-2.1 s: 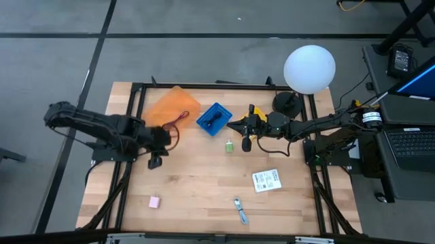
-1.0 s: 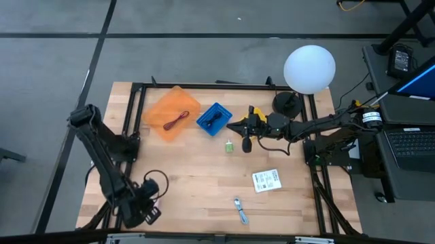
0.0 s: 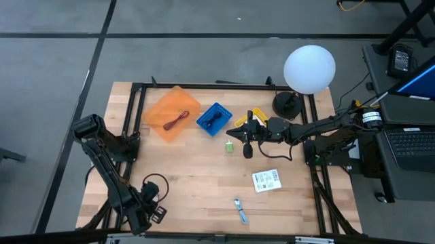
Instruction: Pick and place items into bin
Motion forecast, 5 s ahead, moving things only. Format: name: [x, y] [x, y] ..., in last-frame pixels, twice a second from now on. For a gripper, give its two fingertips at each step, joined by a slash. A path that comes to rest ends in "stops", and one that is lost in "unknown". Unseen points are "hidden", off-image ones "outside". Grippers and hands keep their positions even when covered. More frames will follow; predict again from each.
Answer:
pink charger plug: [154, 202] [154, 202] [154, 202] hidden hidden hidden hidden hidden hidden [181, 174] [193, 172]
robot's left gripper: [153, 206]/[155, 208] [151, 204]/[158, 209] [149, 201]/[158, 206] [150, 201]/[160, 204] [152, 200]/[161, 203] [152, 200]/[161, 204] [152, 202]/[159, 206] [153, 202]/[160, 207] [164, 184]/[169, 191] [179, 167]/[182, 175] [193, 166]/[194, 175]
robot's right gripper: [227, 132]/[227, 132] [227, 132]/[227, 132] [227, 132]/[227, 132] [227, 132]/[227, 132] [227, 132]/[227, 132] [227, 132]/[227, 132] [227, 132]/[227, 132] [227, 132]/[227, 132] [227, 139]/[227, 139] [231, 151]/[231, 151] [234, 156]/[234, 156]

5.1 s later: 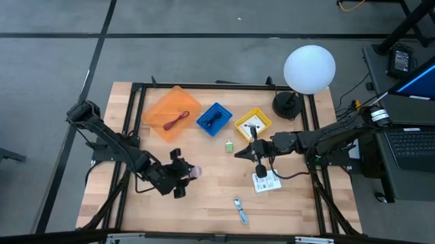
pink charger plug: [196, 171] [193, 164] [194, 152] [196, 141] [198, 134] [197, 125] [196, 121] [196, 124] [196, 128] [195, 133] [193, 136]
robot's left gripper: [195, 168]/[196, 177] [192, 161]/[192, 170] [194, 152]/[193, 161] [197, 136]/[198, 145] [197, 132]/[199, 140] [196, 123]/[198, 131] [195, 118]/[198, 126] [196, 122]/[198, 130] [197, 127]/[199, 135] [196, 132]/[197, 140] [193, 136]/[194, 143]
robot's right gripper: [235, 156]/[235, 156] [235, 158]/[235, 158] [237, 151]/[237, 151] [237, 146]/[237, 146] [237, 132]/[237, 132] [238, 116]/[238, 116] [242, 105]/[242, 105] stops

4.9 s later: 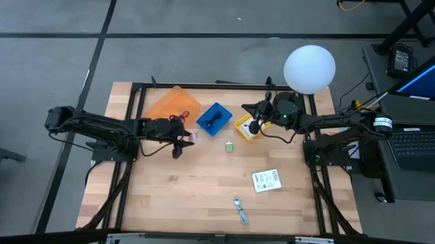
pink charger plug: [194, 137] [190, 131] [185, 126] [179, 119] [173, 111] hidden hidden hidden hidden hidden hidden
robot's left gripper: [193, 136]/[194, 143] [189, 135]/[191, 142] [185, 135]/[186, 142] [177, 124]/[180, 130] [168, 111]/[173, 116] [171, 106]/[176, 111] [171, 108]/[175, 113] [171, 107]/[176, 113] [173, 106]/[177, 111] [187, 107]/[189, 111] [200, 128]/[200, 130]
robot's right gripper: [242, 105]/[242, 105] [242, 105]/[242, 105] [242, 105]/[242, 105] [242, 105]/[242, 105] [242, 105]/[242, 105] [242, 103]/[242, 102] [242, 104]/[242, 104] [242, 105]/[242, 105] [242, 106]/[242, 106] [241, 110]/[241, 110] [241, 120]/[241, 120]

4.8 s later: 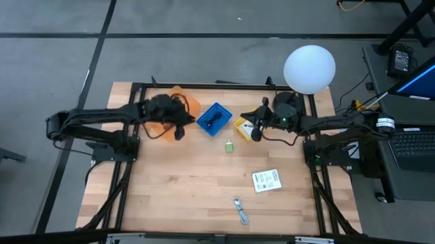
robot's left gripper: [195, 119]/[195, 121] [202, 140]/[202, 141] [199, 156]/[199, 156] [206, 161]/[206, 161] [219, 167]/[219, 167] [229, 174]/[229, 174] [232, 176]/[232, 176] [233, 176]/[233, 176] [233, 176]/[233, 176] [233, 175]/[233, 175] [234, 169]/[234, 170]
robot's right gripper: [241, 115]/[241, 115] [241, 130]/[241, 130] [243, 139]/[243, 139] [256, 142]/[256, 142] [266, 154]/[266, 154] [275, 165]/[275, 165] [277, 171]/[277, 171] [277, 173]/[277, 173] [275, 171]/[275, 171] [273, 170]/[273, 170] [270, 171]/[270, 171]

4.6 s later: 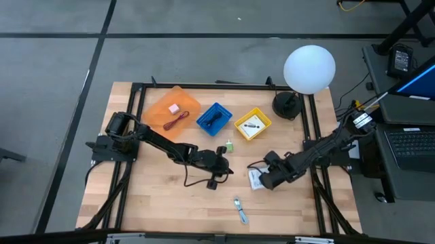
white printed packet: [262, 178] [261, 178] [259, 178] [258, 178] [258, 178] [259, 177] [259, 177] [258, 177] [252, 176] [247, 176] [245, 176]
robot's left gripper: [233, 173]/[233, 173] [234, 169]/[234, 170] [233, 170]/[233, 170] [233, 170]/[233, 170] [233, 170]/[233, 170] [233, 170]/[233, 170] [233, 170]/[233, 170] [234, 173]/[231, 178] [235, 169]/[231, 178] [231, 173]/[226, 179] [237, 173]/[231, 178]
robot's right gripper: [272, 170]/[272, 170] [270, 170]/[270, 170] [267, 169]/[267, 169] [268, 167]/[268, 167] [267, 167]/[267, 167] [268, 167]/[268, 167] [268, 167]/[268, 167] [268, 167]/[268, 167] [265, 168]/[265, 168] [260, 169]/[260, 169] [258, 169]/[258, 169]

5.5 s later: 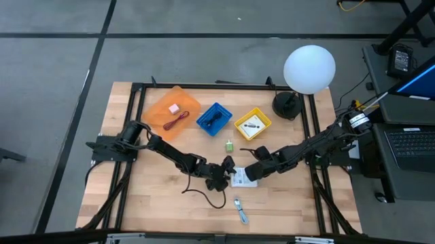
white printed packet: [244, 177] [244, 177] [244, 175] [239, 168] [233, 161] [226, 161] [224, 152] [223, 147] stops
robot's left gripper: [236, 173]/[230, 178] [238, 171]/[233, 176] [236, 172]/[235, 173] [230, 166]/[230, 167] [223, 160]/[222, 161] [216, 160]/[216, 161] [214, 152]/[213, 153] [213, 146]/[213, 147] stops
robot's right gripper: [257, 170]/[257, 170] [256, 170]/[256, 170] [256, 170]/[256, 170] [256, 162]/[256, 162] [255, 158]/[255, 158] [246, 159]/[246, 158] [242, 161]/[242, 154] [232, 155]/[233, 148] [224, 154]/[224, 147] [225, 151]/[225, 146] [229, 148]/[229, 148]

